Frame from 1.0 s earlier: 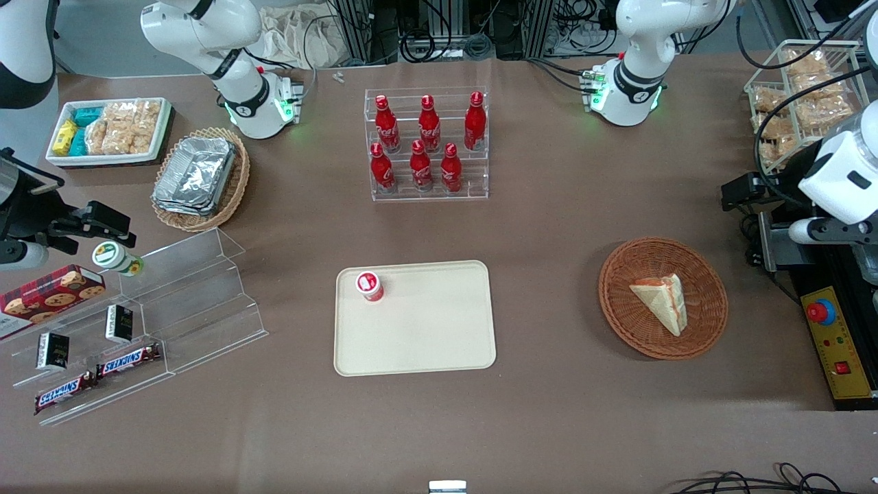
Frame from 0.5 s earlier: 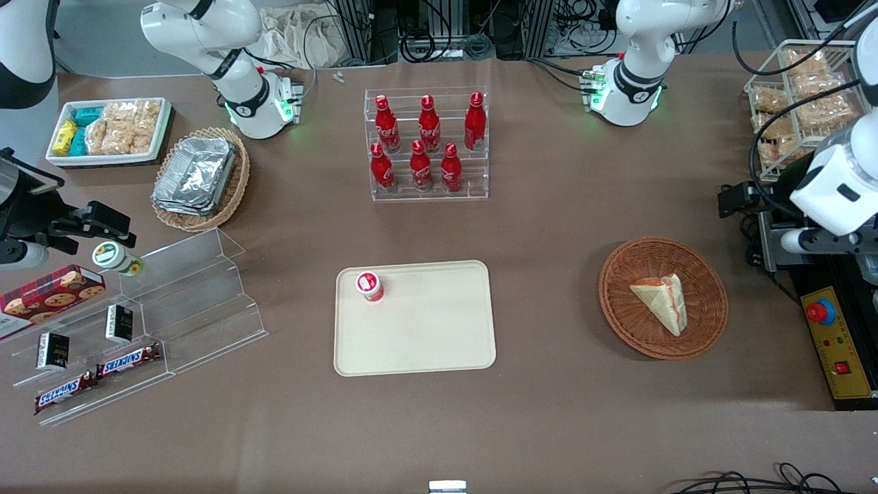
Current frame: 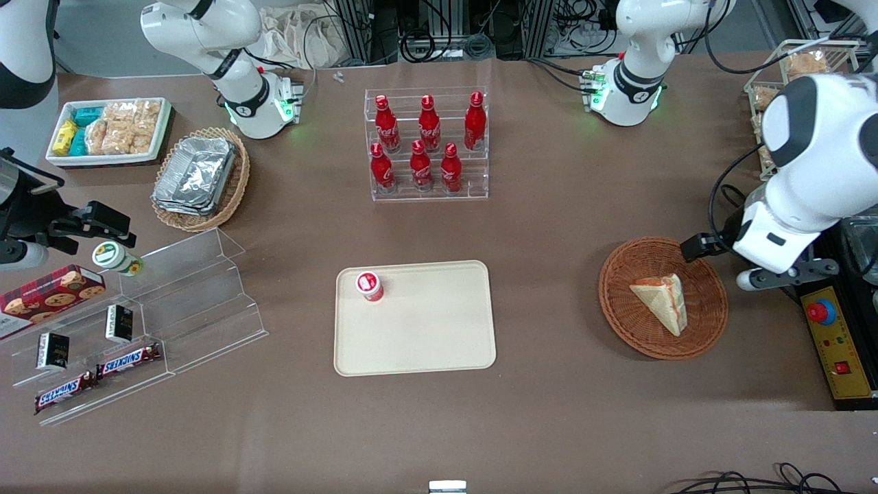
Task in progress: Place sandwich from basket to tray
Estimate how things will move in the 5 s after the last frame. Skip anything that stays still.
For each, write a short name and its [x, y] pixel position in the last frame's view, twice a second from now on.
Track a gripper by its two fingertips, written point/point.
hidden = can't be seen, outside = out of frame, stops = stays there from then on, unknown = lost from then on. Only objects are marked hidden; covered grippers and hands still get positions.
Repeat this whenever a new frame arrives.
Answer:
triangular sandwich: [663, 302] [663, 302] [663, 302] [663, 302] [663, 302] [676, 290] [702, 269] [646, 248] [539, 283] [486, 309] [477, 319]
gripper: [686, 260]/[733, 251] [682, 273]/[720, 258] [666, 299]/[695, 277] [658, 304]/[683, 281] [652, 304]/[674, 282] [658, 302]/[667, 294] [696, 268]/[702, 263] [643, 239]/[652, 234] [522, 270]/[531, 267] [480, 295]/[487, 294] [470, 309]/[478, 308]

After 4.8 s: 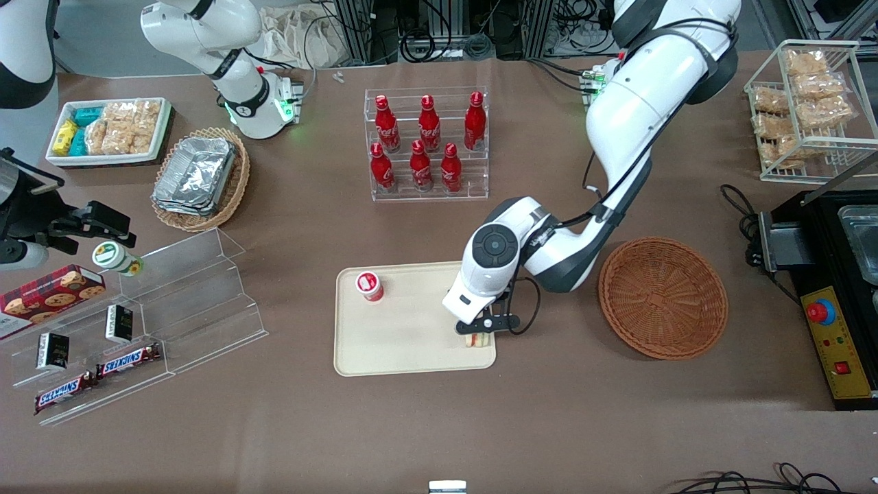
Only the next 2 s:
gripper: [472, 305]/[480, 304] [467, 311]/[478, 310] [455, 319]/[491, 313] [523, 321]/[565, 304] [630, 278]/[675, 256]

